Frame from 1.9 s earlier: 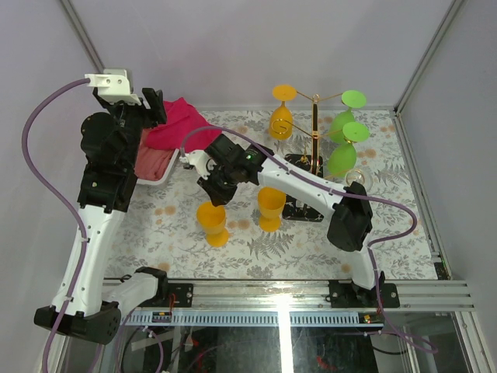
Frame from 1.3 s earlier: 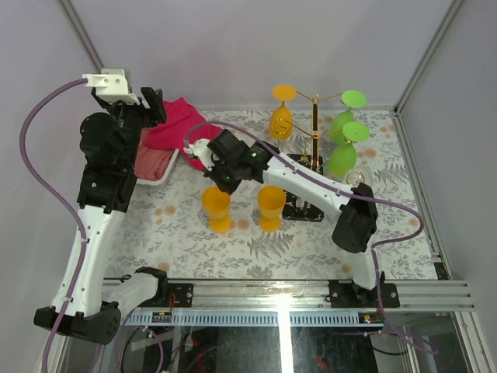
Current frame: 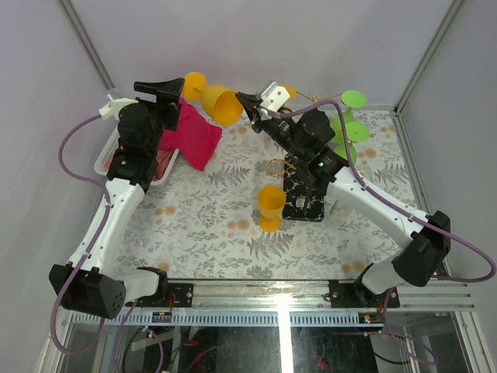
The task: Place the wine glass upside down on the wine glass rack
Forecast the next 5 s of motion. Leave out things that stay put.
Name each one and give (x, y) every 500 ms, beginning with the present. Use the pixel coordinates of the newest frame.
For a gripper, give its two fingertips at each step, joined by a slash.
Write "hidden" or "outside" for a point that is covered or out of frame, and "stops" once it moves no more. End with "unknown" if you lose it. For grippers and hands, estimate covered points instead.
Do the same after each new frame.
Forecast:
orange plastic wine glass: (215, 101) (212, 97) (210, 98) (207, 99) (205, 99) (207, 97) (211, 117) (226, 139) (248, 147) (262, 151) (270, 151)
robot's left gripper: (180, 102)/(181, 79) (193, 99)/(188, 78) (194, 89)/(191, 80) (195, 88)/(193, 83) (195, 83)/(194, 81) (197, 75)/(197, 73) (201, 81)/(202, 80) (234, 116)/(235, 118) (257, 130)/(258, 131) (271, 133)/(272, 134) (278, 134)/(279, 136)
robot's right gripper: (237, 93)/(237, 93) (235, 89)/(235, 89) (229, 94)/(229, 94) (225, 94)/(225, 94) (225, 97)/(225, 97) (227, 118)/(235, 107) (239, 114)/(261, 94) (289, 71)/(324, 60) (303, 80)/(338, 70) stops

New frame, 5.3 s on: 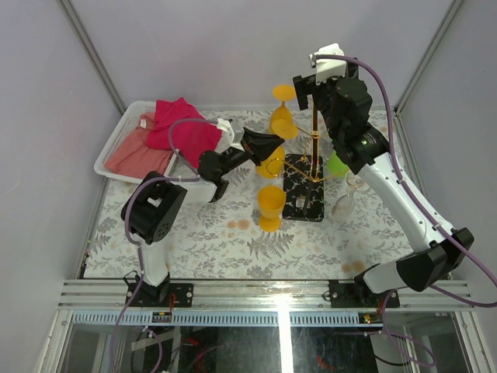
robot's left gripper: (282, 135)/(283, 136) (285, 135)/(286, 136) (282, 128)/(283, 129) (271, 126)/(272, 128) (276, 133)/(278, 134) (280, 130)/(284, 136) (271, 142)/(276, 148) (233, 126)/(243, 131) (201, 110)/(214, 112) (193, 114)/(206, 116) (188, 119)/(202, 120)
robot's right gripper: (305, 83)/(339, 72) (305, 84)/(339, 73) (306, 84)/(339, 72) (306, 84)/(339, 72) (305, 84)/(339, 73) (305, 85)/(338, 74) (300, 88)/(333, 76) (287, 97)/(317, 83) (254, 128)/(277, 107) (225, 164)/(240, 147) (233, 201)/(244, 183)

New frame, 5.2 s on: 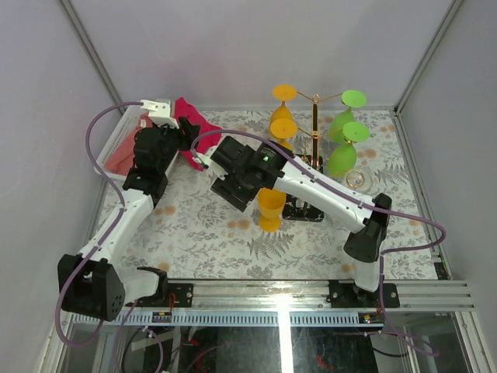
orange plastic wine glass: (271, 207) (271, 207) (271, 207) (270, 199) (269, 191) (259, 151) (260, 92) (242, 77) (231, 77) (227, 78) (222, 80)
robot's left gripper: (186, 123)/(200, 124) (172, 124)/(190, 124) (147, 120)/(177, 117) (147, 121)/(177, 117) (147, 121)/(176, 117) (127, 114)/(157, 102) (132, 114)/(161, 100) (162, 105)/(178, 87) (188, 100)/(197, 80) (201, 99)/(208, 78) (204, 94)/(206, 75)
robot's right gripper: (238, 206)/(249, 189) (242, 209)/(253, 192) (248, 210)/(258, 193) (257, 215)/(265, 201) (262, 207)/(263, 206) (241, 175)/(241, 175) (261, 110)/(261, 110) (243, 100)/(244, 99) (236, 97)/(236, 97) (233, 98)/(233, 98) (225, 103)/(225, 102)

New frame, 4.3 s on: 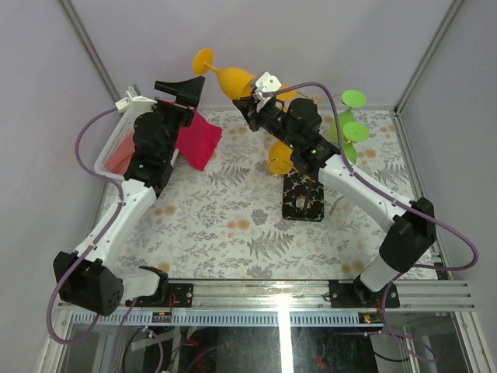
orange plastic wine glass: (228, 78) (223, 78) (219, 84) (220, 88) (221, 88) (221, 87) (216, 91) (201, 98) (201, 117) (219, 143) (238, 168)
robot's left gripper: (195, 98)/(202, 77) (204, 97)/(208, 77) (206, 88)/(206, 76) (208, 88)/(208, 77) (209, 81)/(209, 75) (208, 74)/(208, 72) (198, 68)/(198, 66) (177, 64)/(179, 63) (196, 96)/(198, 96) (221, 114)/(223, 115) (255, 151)/(257, 153)
robot's right gripper: (234, 100)/(234, 99) (228, 100)/(228, 100) (224, 105)/(225, 105) (225, 110)/(226, 109) (227, 111)/(227, 111) (226, 113)/(228, 111) (232, 122)/(245, 108) (252, 92)/(272, 76) (323, 76)/(350, 66) (382, 99)/(413, 98) (388, 106)/(420, 107)

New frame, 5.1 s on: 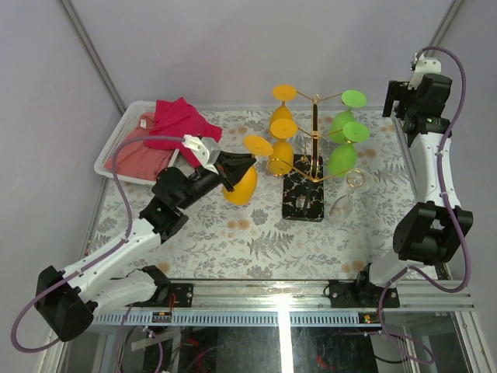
orange plastic wine glass: (244, 176) (254, 195) (276, 194) (281, 193) (282, 187) (277, 181) (271, 182) (275, 186) stops
robot's left gripper: (257, 158)/(258, 159) (268, 181)/(270, 183) (278, 181)/(280, 183) (282, 179)/(283, 180) (286, 173)/(287, 175) (278, 166)/(280, 167) (270, 167)/(272, 168) (280, 179)/(282, 180) (273, 174)/(290, 191) (231, 174)/(258, 189) (209, 153)/(242, 155)

